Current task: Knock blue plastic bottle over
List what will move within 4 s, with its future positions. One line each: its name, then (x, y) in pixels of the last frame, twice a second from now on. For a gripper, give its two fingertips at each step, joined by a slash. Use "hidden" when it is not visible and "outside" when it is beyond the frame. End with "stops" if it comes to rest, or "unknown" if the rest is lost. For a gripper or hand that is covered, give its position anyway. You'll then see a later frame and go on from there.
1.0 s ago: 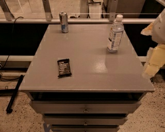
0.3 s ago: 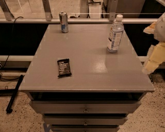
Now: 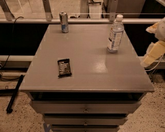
clear plastic bottle with blue and white label: (115, 35) (115, 35) (115, 35) (113, 35) (110, 34) (93, 34) (83, 40) (82, 46) (82, 46)
robot gripper: (143, 65)/(147, 30) (135, 58)/(142, 28) (121, 53)/(131, 27) (110, 49)/(120, 25) (99, 46)/(110, 23) (92, 44)/(104, 20) (87, 45)/(100, 22) (91, 47)/(101, 24) (99, 48)/(107, 23)

